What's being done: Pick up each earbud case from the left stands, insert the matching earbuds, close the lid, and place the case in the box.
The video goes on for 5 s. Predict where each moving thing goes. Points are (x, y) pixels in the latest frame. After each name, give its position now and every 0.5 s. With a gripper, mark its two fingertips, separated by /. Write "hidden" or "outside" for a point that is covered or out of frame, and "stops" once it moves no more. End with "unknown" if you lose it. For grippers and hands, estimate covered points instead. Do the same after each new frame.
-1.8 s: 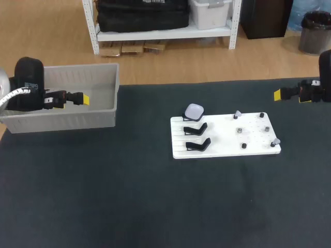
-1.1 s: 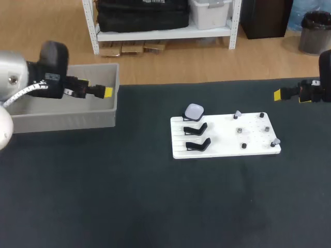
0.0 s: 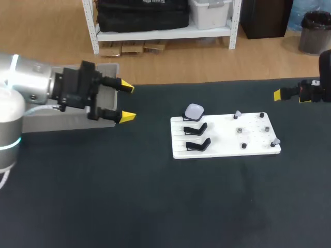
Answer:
robot's left gripper: (133, 89)/(134, 114) (151, 93)/(153, 117) (151, 95)/(154, 118) (159, 94)/(164, 115) (175, 100)/(180, 119) (184, 101)/(189, 120) (190, 105)/(193, 121) (191, 108)/(194, 119) (193, 110)/(195, 118) (194, 112)/(195, 116) (193, 107)/(194, 112)

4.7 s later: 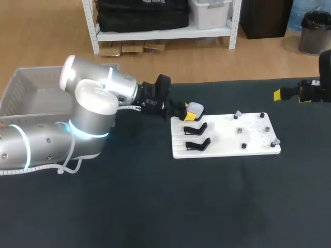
lavender earbud case: (194, 110) (194, 102) (201, 96) (207, 102) (211, 105) (209, 100) (205, 94) (203, 89) stops
robot's left gripper: (194, 112)/(195, 116) (194, 103)/(194, 107) (200, 97)/(201, 102) (206, 102)/(207, 108) (211, 105)/(212, 111) (214, 105)/(214, 110) (205, 93)/(206, 98) (203, 91)/(205, 96) stops
robot's right gripper: (277, 98)/(300, 99) (277, 98)/(300, 99) (242, 112)/(265, 111) (223, 114)/(245, 112) (220, 112)/(242, 110) (227, 108)/(249, 105) (251, 120)/(277, 113) (260, 131)/(289, 120) (265, 136)/(295, 125) (271, 142)/(302, 130) (267, 149)/(295, 137)

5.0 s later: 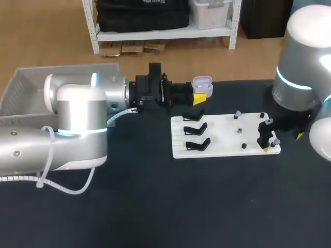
lavender earbud: (276, 142) hidden hidden hidden hidden (269, 125) (266, 123) (241, 106) (236, 96) (225, 92) (214, 87)
robot's right gripper: (267, 149)/(295, 137) (276, 149)/(289, 142) (275, 148)/(286, 142) (275, 148)/(284, 143) (278, 143)/(282, 141) (269, 130)/(274, 129) (263, 125)/(269, 124) (240, 109)/(246, 109) (235, 100)/(241, 101) (225, 86)/(231, 87) (212, 80)/(217, 81)

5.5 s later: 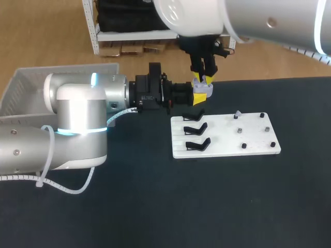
robot's right gripper: (205, 82)/(210, 84) (206, 84)/(211, 86) (206, 86)/(210, 87) (207, 87)/(211, 89) (206, 87)/(211, 88) (206, 86)/(213, 88) (205, 83)/(213, 86) (206, 71)/(228, 78) (213, 78)/(251, 82) (229, 78)/(265, 85) (238, 91)/(269, 98)

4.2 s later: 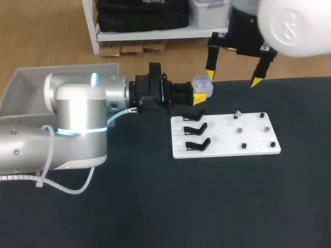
lavender earbud: (237, 114) (237, 114) (237, 114) (237, 114) (237, 114) (237, 114) (237, 114) (238, 115) (239, 111) (241, 102) (243, 91)
robot's right gripper: (216, 79)/(252, 85) (236, 78)/(270, 85) (240, 100)/(269, 109) (232, 109)/(259, 118) (232, 114)/(250, 120) (235, 117)/(246, 121) (234, 118)/(245, 121) (235, 118)/(243, 120) (237, 119)/(241, 120) (238, 105)/(243, 106) (239, 88)/(244, 87)

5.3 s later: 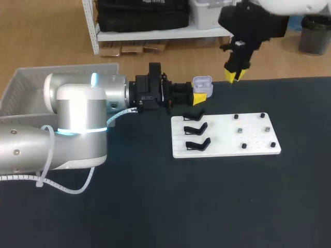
lavender earbud: hidden hidden (205, 83) (201, 86) stops
robot's right gripper: (231, 80)/(235, 78) (216, 74)/(220, 72) (204, 84)/(207, 81) (201, 86)/(204, 84) (200, 85)/(204, 83) (201, 86)/(204, 84) (201, 88)/(205, 85) (200, 89)/(203, 86) (200, 89)/(204, 86) (199, 88)/(205, 84) (200, 87)/(206, 83)

